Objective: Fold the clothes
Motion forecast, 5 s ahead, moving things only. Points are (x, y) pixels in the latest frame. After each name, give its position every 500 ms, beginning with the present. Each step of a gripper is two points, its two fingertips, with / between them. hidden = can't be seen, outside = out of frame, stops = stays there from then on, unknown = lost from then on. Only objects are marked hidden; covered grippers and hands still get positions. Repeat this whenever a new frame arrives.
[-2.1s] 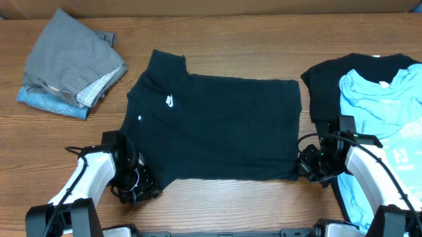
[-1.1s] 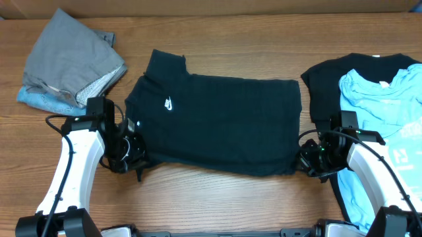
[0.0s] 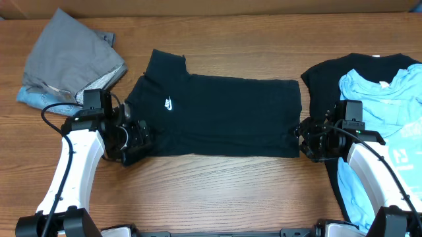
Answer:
robot's left gripper: (131, 149)/(153, 138) (125, 142)/(144, 138) (140, 146)/(141, 146) (134, 118)/(138, 117) (121, 134)/(140, 131) (129, 139)/(131, 139) (127, 133)/(127, 133) (119, 133)/(131, 130) stops
robot's right gripper: (290, 134)/(301, 148) (288, 139)/(301, 152) (288, 139)/(301, 152) (288, 139)/(301, 152) (289, 142)/(303, 155) (290, 150)/(302, 160) (284, 152)/(290, 158) (284, 147)/(292, 155) (291, 144)/(299, 150) (287, 144)/(293, 148) (289, 142)/(289, 142)

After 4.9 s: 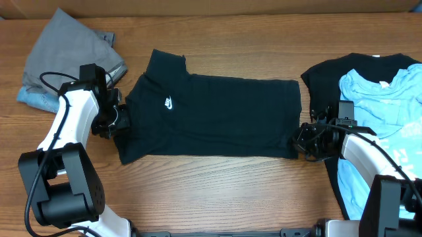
black t-shirt with white logo: (208, 115) (208, 115) (208, 115) (208, 115) (208, 115) (208, 115) (210, 120) (213, 130) stops
robot's left gripper: (118, 132)/(130, 129) (118, 132)/(130, 129) (118, 132)/(130, 129) (108, 111)/(131, 106) (119, 130)/(143, 122) (128, 155)/(150, 147) (133, 165)/(142, 161) (123, 173)/(142, 166) (138, 77)/(162, 78) (156, 64)/(177, 67) (179, 65)/(180, 65)
robot's right gripper: (289, 145)/(290, 145) (291, 127)/(291, 127) (299, 125)/(299, 126) (299, 110)/(308, 117) (296, 140)/(305, 147) (286, 147)/(297, 157) (298, 175)/(298, 175) (307, 144)/(324, 158) (306, 118)/(324, 131) (305, 122)/(323, 136) (306, 120)/(325, 134)

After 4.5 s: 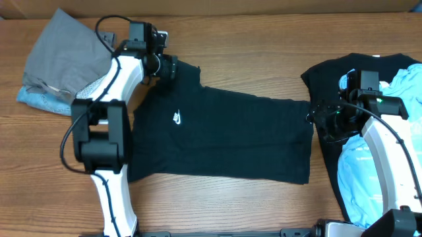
black t-shirt with white logo: (214, 133) (213, 133) (213, 132) (211, 130) (212, 132) (213, 134) (213, 136) (212, 144) (212, 148) stops
robot's left gripper: (156, 64)/(177, 67) (179, 65)/(180, 65) (170, 67)/(170, 67) (159, 58)/(159, 58) (158, 60)/(159, 60) (156, 63)/(157, 63) (153, 80)/(153, 80) (149, 114)/(149, 114) (144, 136)/(144, 136) (137, 139)/(147, 139) (144, 130)/(150, 130)
robot's right gripper: (305, 122)/(323, 136) (306, 120)/(325, 134) (309, 99)/(325, 110) (298, 104)/(312, 113) (297, 95)/(305, 100) (302, 99)/(302, 99) (312, 111)/(312, 111) (318, 137)/(318, 137) (317, 149)/(317, 149) (305, 141)/(326, 152) (294, 146)/(312, 157)

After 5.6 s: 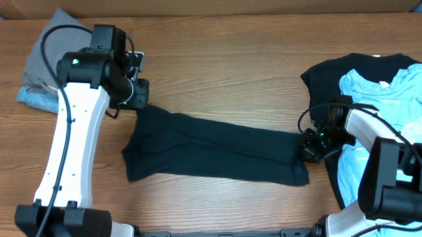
black t-shirt with white logo: (210, 148) (233, 145) (216, 145) (214, 145) (214, 145) (214, 145) (214, 145) (214, 145) (217, 147) (205, 151) (181, 149)
robot's left gripper: (134, 101)/(146, 102) (133, 101)/(145, 102) (132, 102)/(145, 103) (132, 102)/(145, 103) (130, 102)/(148, 103) (128, 102)/(149, 104) (140, 132)/(164, 131) (155, 152)/(178, 147) (176, 144)/(176, 144) (141, 135)/(141, 135) (156, 128)/(158, 128)
robot's right gripper: (301, 161)/(301, 161) (313, 142)/(313, 142) (258, 141)/(258, 141) (242, 143)/(245, 144) (255, 130)/(267, 135) (276, 137)/(294, 144) (276, 143)/(293, 149) (280, 121)/(300, 127) stops

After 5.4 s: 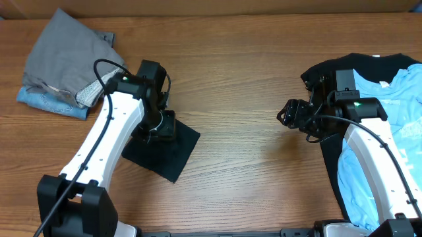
black t-shirt with white logo: (162, 147) (162, 147) (162, 147) (162, 145) (164, 147) (162, 152) (165, 151) (164, 151) (170, 155) (166, 114) (95, 67)
robot's left gripper: (157, 138)/(172, 138) (148, 122)/(160, 123) (169, 154)/(177, 153) (146, 129)/(149, 129) (161, 168)/(161, 168) (157, 136)/(158, 136) (198, 127)/(201, 128) (134, 125)/(161, 124) (163, 141)/(165, 141) (167, 107)/(167, 107) (69, 29)/(70, 29)

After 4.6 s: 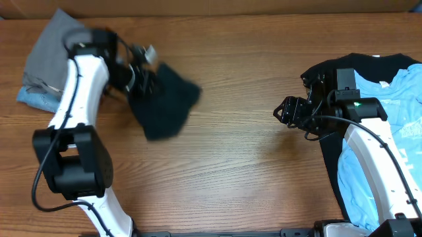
black t-shirt with white logo: (164, 101) (78, 59) (59, 54) stops
robot's left gripper: (159, 86)/(160, 85) (47, 33)/(55, 28) (8, 67)/(25, 45) (74, 49)/(112, 49) (110, 95)/(158, 110) (109, 92)/(157, 105) (109, 92)/(157, 105) (109, 92)/(157, 105) (109, 92)/(157, 105) (109, 92)/(157, 105) (108, 84)/(154, 92)
robot's right gripper: (276, 117)/(296, 123) (276, 121)/(296, 128) (276, 123)/(295, 130) (283, 103)/(304, 107) (312, 115)/(351, 111) (310, 124)/(348, 122) (312, 126)/(352, 121) (289, 142)/(322, 135) stops

